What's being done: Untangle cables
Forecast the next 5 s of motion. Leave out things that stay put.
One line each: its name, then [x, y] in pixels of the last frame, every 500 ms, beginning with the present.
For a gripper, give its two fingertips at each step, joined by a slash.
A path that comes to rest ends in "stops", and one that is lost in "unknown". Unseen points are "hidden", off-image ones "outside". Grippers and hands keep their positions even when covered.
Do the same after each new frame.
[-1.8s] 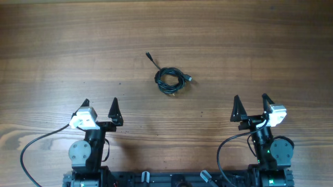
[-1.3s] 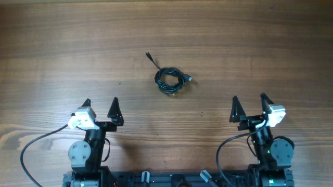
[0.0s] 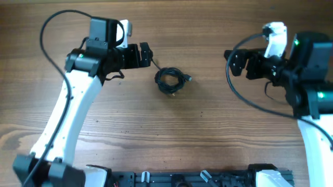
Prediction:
black cable bundle: [170, 79] [170, 79] [170, 79] [170, 64] [172, 39] [181, 41] [189, 41] [191, 36] [193, 41] [200, 59] [181, 60]
robot's left gripper: [127, 57]/[152, 54] [149, 77]/[161, 71] [157, 83]/[163, 79] [158, 78]/[159, 78] [155, 41]/[156, 40] [167, 45]/[167, 44] [175, 49]/[176, 48] [173, 38]/[174, 37] [174, 43]/[174, 42] [165, 19]/[165, 19] [142, 48]/[152, 39]
robot's right gripper: [225, 54]/[249, 52] [215, 55]/[232, 60] [215, 55]/[231, 60] [212, 55]/[229, 60] [195, 46]/[209, 52] [187, 47]/[199, 52] [195, 47]/[197, 49] [195, 43]/[197, 44] [196, 50]/[199, 51] [208, 61]/[210, 62] [189, 61]/[191, 60]

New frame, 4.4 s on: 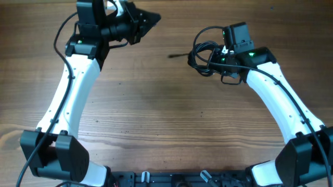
black cable bundle: [205, 58] [182, 60] [178, 60] [181, 60] [175, 54] [170, 45] [180, 47] [183, 52] [183, 54] [178, 53] [188, 52]
robot's left gripper: [161, 17]/[161, 17] [144, 50]/[154, 39] [145, 53]/[153, 49] [166, 60]/[172, 58] [163, 55]/[163, 55] [158, 43]/[158, 42] [169, 51]/[170, 51] [174, 54]/[174, 53] [173, 56]/[174, 56] [163, 58]/[164, 58] [173, 53]/[173, 52]
robot's right gripper: [211, 63]/[214, 64] [191, 62]/[193, 61] [188, 59]/[189, 57] [188, 59]/[190, 58] [189, 58]/[193, 58] [187, 55]/[192, 56] [177, 51]/[182, 52] [174, 49]/[179, 50] [180, 49]/[181, 50] [227, 32]/[227, 32] [196, 48]/[210, 52]

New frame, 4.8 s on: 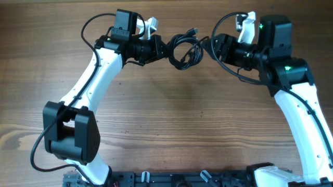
black cable bundle: [185, 50] [193, 54] [198, 55] [200, 54] [198, 53] [186, 52] [183, 51] [183, 53] [182, 54] stops
robot's left gripper: [171, 52]/[172, 52] [184, 59]/[185, 59] [183, 57]/[183, 57] [186, 55]/[186, 55] [181, 54]/[181, 54] [172, 54]/[172, 54] stops
robot's right gripper: [203, 44]/[216, 49] [186, 50]/[194, 53] [243, 42]/[243, 42] [223, 49]/[231, 57] [251, 32]/[274, 43] [201, 49]/[212, 51] [189, 58]/[197, 59] [188, 52]/[192, 53] [185, 57]/[189, 58] [183, 64]/[183, 64] [187, 55]/[187, 55]

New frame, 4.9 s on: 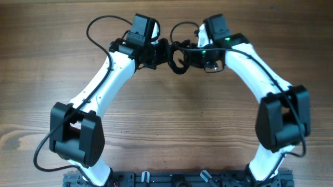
black cable bundle: [181, 57] [182, 56] [182, 55] [183, 54] [190, 53] [198, 51] [200, 50] [183, 50] [182, 53] [181, 52] [187, 46]
robot's left gripper: [171, 55]/[171, 55] [171, 54]/[171, 54] [171, 54]/[171, 54] [171, 54]/[171, 54] [182, 50]/[182, 50] [181, 53]/[181, 53] [170, 33]/[171, 33] [166, 36]/[166, 36] stops
robot's right gripper: [185, 61]/[185, 61] [189, 48]/[189, 48] [188, 54]/[197, 57] [180, 58]/[180, 58] [220, 50]/[220, 50] [272, 47]/[272, 47] [262, 59]/[262, 59] [219, 48]/[233, 50] [183, 45]/[193, 46] [170, 45]/[170, 45] [215, 37]/[216, 37]

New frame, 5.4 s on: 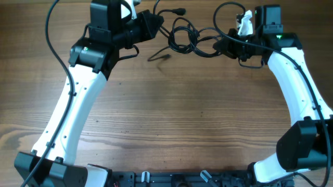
black cable bundle: [185, 38] [213, 34] [165, 42] [149, 50] [154, 57] [158, 64] [158, 74] [158, 83] [166, 73] stops
robot's left gripper: [160, 19]/[161, 19] [157, 26]/[157, 26] [144, 23]/[144, 23] [138, 29]/[138, 29] [140, 37]/[140, 37] [148, 41]/[148, 40] [126, 47]/[137, 37] [144, 55]/[156, 59] [156, 56]/[164, 60] [168, 57]/[174, 61] [166, 53]/[166, 53]
robot's right gripper: [215, 47]/[215, 47] [261, 39]/[261, 39] [234, 56]/[244, 56] [204, 53]/[215, 49] [169, 64]/[177, 51] [168, 64]/[170, 58] [168, 68]/[169, 68] [166, 75]/[166, 75] [174, 65]/[175, 65] [175, 64]/[176, 64] [174, 61]/[178, 59]

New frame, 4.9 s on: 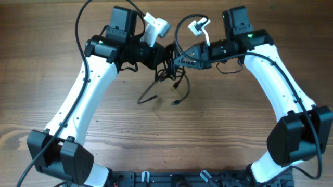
black cable bundle: [168, 72] [160, 67] [157, 64] [164, 59] [161, 56] [156, 57] [173, 51] [171, 55] [168, 61] [183, 60] [196, 61]
robot's left gripper: [170, 55]/[170, 55] [150, 52]/[150, 52] [150, 54]/[151, 54] [160, 50]/[160, 50] [129, 57]/[129, 57] [157, 46]/[157, 46] [171, 41]/[171, 41] [174, 40]/[174, 40] [173, 38]/[173, 38] [177, 37]/[177, 37] [145, 57]/[145, 57]
robot's right gripper: [175, 62]/[176, 61] [175, 54]/[186, 53] [160, 57]/[166, 52] [181, 43]/[181, 43] [251, 33]/[251, 33] [202, 40]/[212, 39] [188, 47]/[199, 44] [191, 42]/[203, 40] [178, 43]/[188, 39] [191, 43]/[192, 43] [203, 50]/[204, 51]

